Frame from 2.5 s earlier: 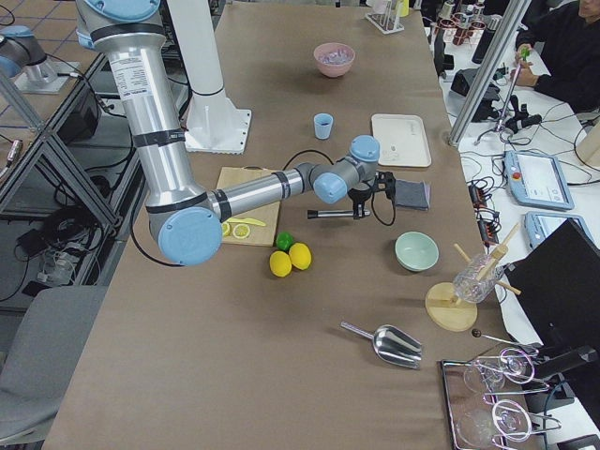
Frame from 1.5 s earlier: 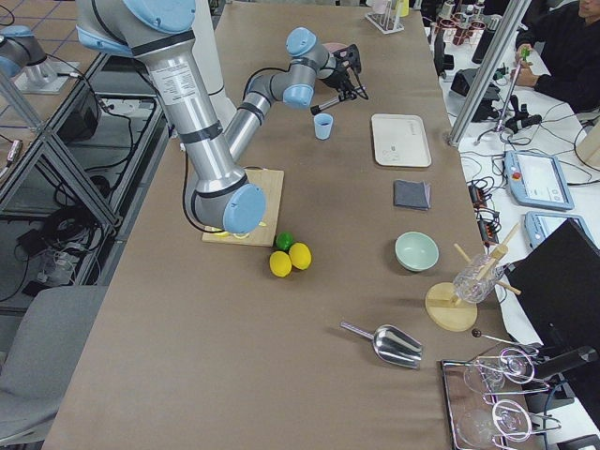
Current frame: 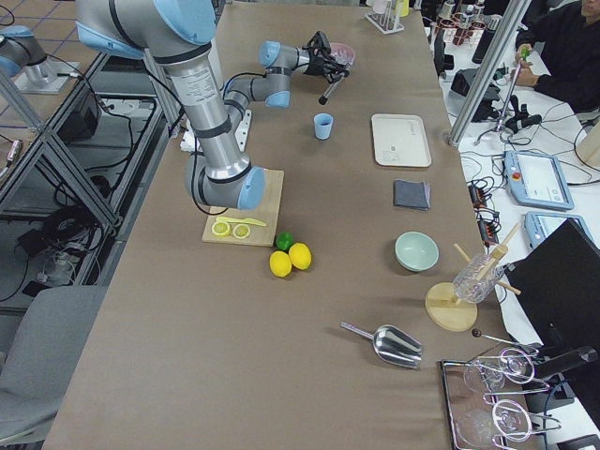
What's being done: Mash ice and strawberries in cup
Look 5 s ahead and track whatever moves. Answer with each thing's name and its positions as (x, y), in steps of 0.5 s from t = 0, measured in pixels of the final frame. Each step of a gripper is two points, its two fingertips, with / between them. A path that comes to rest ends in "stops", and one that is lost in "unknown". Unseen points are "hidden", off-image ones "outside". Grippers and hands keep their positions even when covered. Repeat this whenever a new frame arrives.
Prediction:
steel muddler with black tip: (335, 83) (338, 89) (339, 96) (335, 104) (335, 103) (336, 99) (338, 96) (341, 92) (343, 88) (345, 97) (344, 142)
robot's right gripper: (347, 70)/(349, 75) (348, 76)/(350, 81) (349, 85)/(351, 90) (344, 92)/(347, 97) (343, 87)/(346, 91) (345, 76)/(348, 81) (347, 88)/(350, 92) (346, 94)/(349, 98) (350, 78)/(353, 82) (361, 76)/(364, 81) (363, 127)/(366, 133)

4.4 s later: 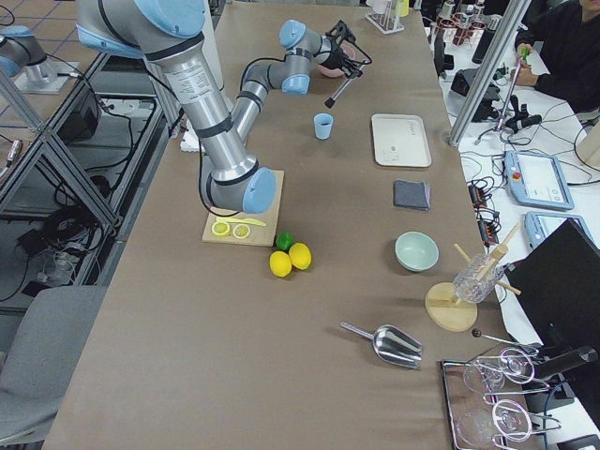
steel muddler with black tip: (345, 85) (344, 130) (343, 175) (338, 215) (336, 221) (334, 227) (333, 232) hidden hidden hidden hidden
robot's left gripper: outside/(325, 1) outside/(324, 2) outside/(323, 3) outside/(324, 2) outside/(326, 0) outside outside/(329, 1) outside outside outside outside
robot's right gripper: (358, 71)/(361, 76) (364, 113)/(367, 118) (360, 169)/(362, 175) (356, 212)/(357, 219) (352, 233)/(353, 239) (350, 232)/(351, 243) (360, 221)/(362, 244) (362, 230)/(366, 257) (337, 254)/(341, 284) (319, 273)/(324, 304) (323, 276)/(328, 307)

